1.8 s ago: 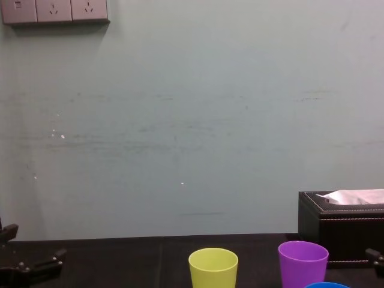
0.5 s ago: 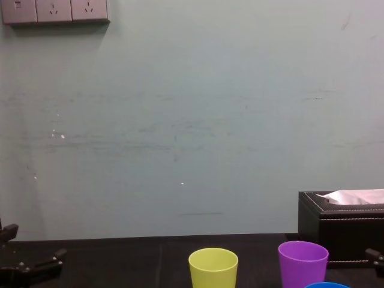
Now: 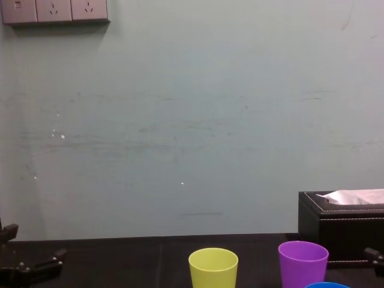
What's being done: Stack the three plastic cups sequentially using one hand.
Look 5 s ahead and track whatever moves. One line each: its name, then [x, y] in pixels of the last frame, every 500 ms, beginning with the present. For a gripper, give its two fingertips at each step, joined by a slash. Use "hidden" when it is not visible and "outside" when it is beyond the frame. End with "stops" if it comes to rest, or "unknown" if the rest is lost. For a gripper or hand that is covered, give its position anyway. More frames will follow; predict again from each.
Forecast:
right gripper: [367, 254]/[383, 236] [372, 244]/[383, 228] outside outside outside outside outside outside outside outside outside

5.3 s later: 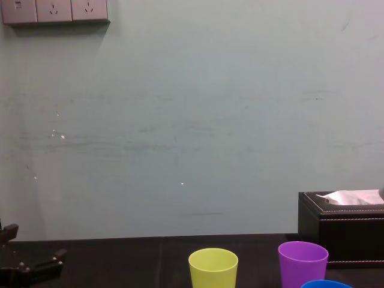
blue plastic cup: [326, 285] [301, 259] [276, 232] [233, 193] [216, 201] [212, 208] [210, 216] [208, 223] [209, 227] [210, 231] [212, 257]
right gripper: outside outside [250, 247]/[267, 230] [214, 212]/[230, 200] [198, 219]/[213, 206] [194, 226]/[209, 213] [191, 234]/[207, 221] [190, 241]/[205, 228] [191, 245]/[206, 232] [192, 250]/[208, 236] [189, 253]/[219, 235]

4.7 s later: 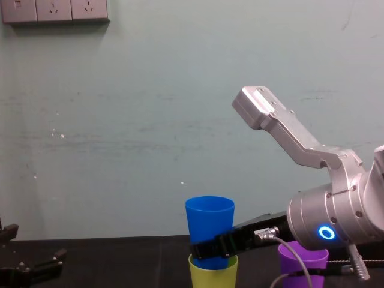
blue plastic cup: [210, 233] [213, 274] stops
right gripper: [193, 251]/[208, 238] [187, 254]/[226, 234] [188, 252]/[229, 231] [208, 228]/[253, 208] [263, 251]/[304, 231] [319, 274]/[354, 253] [347, 287]/[380, 268] [331, 286]/[365, 271] [305, 287]/[332, 275] [287, 287]/[318, 277] [285, 287]/[316, 278]

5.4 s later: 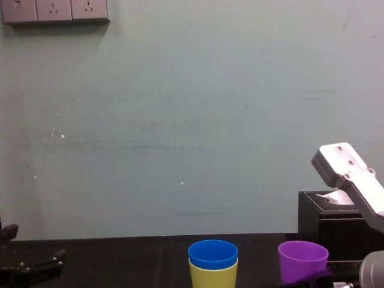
purple plastic cup: [303, 272] [303, 272] [302, 268] [298, 256] [295, 244] [279, 224] [247, 198] [228, 205] [209, 212] [208, 220] [208, 226]
right gripper: [279, 287]/[304, 279] [278, 287]/[300, 280] [276, 283]/[296, 275] [274, 271]/[293, 260] [272, 258]/[290, 246] [256, 237]/[274, 224] [224, 211]/[242, 199] [205, 219]/[223, 207] [187, 226]/[203, 214] [186, 235]/[202, 222] [186, 241]/[203, 227]

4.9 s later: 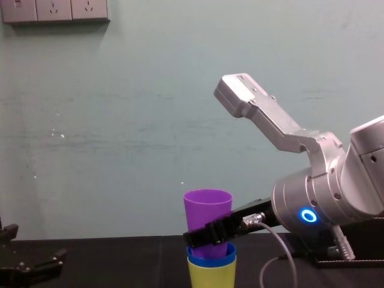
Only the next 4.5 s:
purple plastic cup: [208, 226] [210, 242] [213, 266] stops
right gripper: [186, 241]/[203, 227] [185, 241]/[206, 227] [183, 242]/[211, 227] [187, 235]/[220, 219] [198, 215]/[242, 197] [235, 211]/[284, 191] [259, 236]/[312, 218] [269, 244]/[323, 226] stops

